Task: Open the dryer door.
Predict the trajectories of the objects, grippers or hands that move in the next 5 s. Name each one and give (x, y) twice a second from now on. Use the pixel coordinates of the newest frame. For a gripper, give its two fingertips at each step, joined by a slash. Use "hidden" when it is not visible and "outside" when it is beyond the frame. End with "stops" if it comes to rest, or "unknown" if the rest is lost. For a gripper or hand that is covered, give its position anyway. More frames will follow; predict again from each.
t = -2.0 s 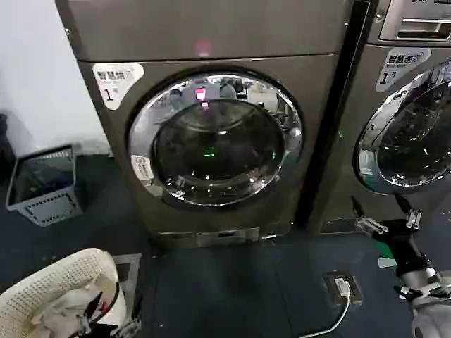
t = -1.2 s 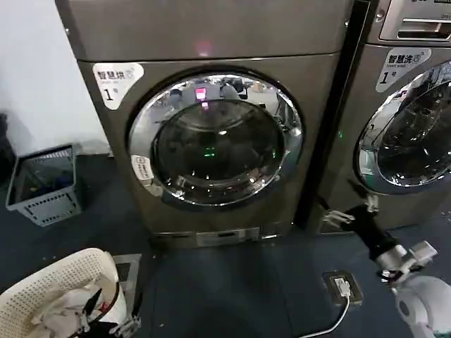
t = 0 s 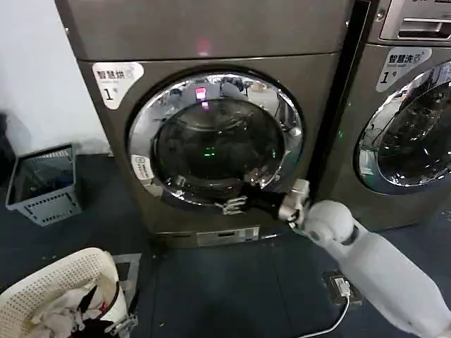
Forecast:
round chrome-rimmed glass dryer door: (215, 139) (215, 139) (215, 139) (215, 139) (215, 139) (215, 139) (214, 140) (213, 145) (215, 158) (218, 170) (224, 183)
left gripper: (97, 284)/(138, 289) (96, 283)/(138, 286) (95, 282)/(137, 284) (95, 279)/(137, 282) (94, 277)/(137, 280) (92, 273)/(135, 275) (83, 259)/(125, 261) (71, 235)/(112, 236) (75, 221)/(117, 227) (79, 208)/(122, 217) (95, 198)/(135, 214)
right gripper: (208, 200)/(229, 177) (182, 195)/(204, 172) (162, 191)/(183, 167) (149, 189)/(170, 163) (139, 187)/(161, 161) (130, 187)/(153, 160) (127, 192)/(150, 163) (127, 205)/(149, 172) (144, 238)/(156, 195) (161, 270)/(163, 219) (183, 303)/(177, 242)

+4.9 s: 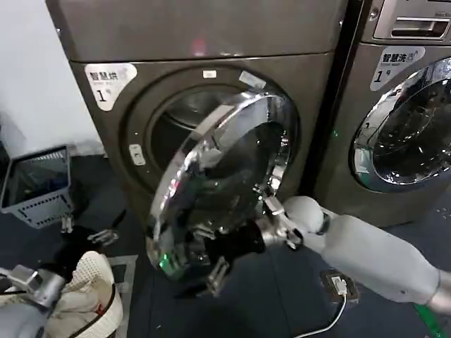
round chrome-rimmed glass dryer door: (221, 180) (240, 193) (252, 199) (259, 201) (293, 217) (315, 219) (332, 219) (351, 218) (372, 215) (383, 203) (387, 183)
left gripper: (82, 197)/(125, 210) (147, 200)/(175, 231) (180, 208)/(202, 246) (204, 206)/(223, 251) (229, 206)/(248, 249) (251, 205)/(270, 247) (276, 199)/(295, 241) (299, 193)/(318, 236) (321, 184)/(340, 224) (336, 172)/(355, 210) (343, 162)/(362, 198)
right gripper: (175, 296)/(169, 237) (218, 329)/(206, 260) (247, 323)/(234, 257) (285, 298)/(271, 248) (328, 252)/(328, 216) (398, 231)/(419, 210) outside outside outside outside outside

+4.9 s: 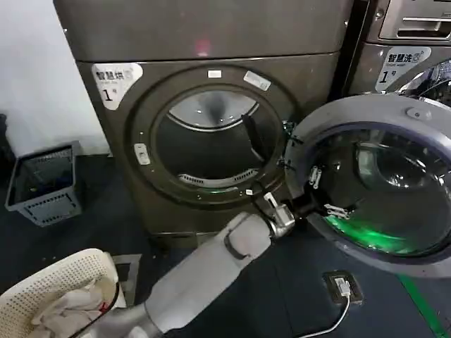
round chrome-rimmed glass dryer door: (387, 185) (387, 173) (386, 165) stops
left gripper: (343, 163)/(362, 199) (344, 158)/(362, 193) (342, 156)/(362, 189) (346, 162)/(373, 195) (331, 174)/(361, 209) (287, 190)/(316, 224) (234, 209)/(261, 241) (183, 228)/(209, 256) (111, 267)/(142, 275) (79, 280)/(103, 279) (76, 295)/(90, 289)

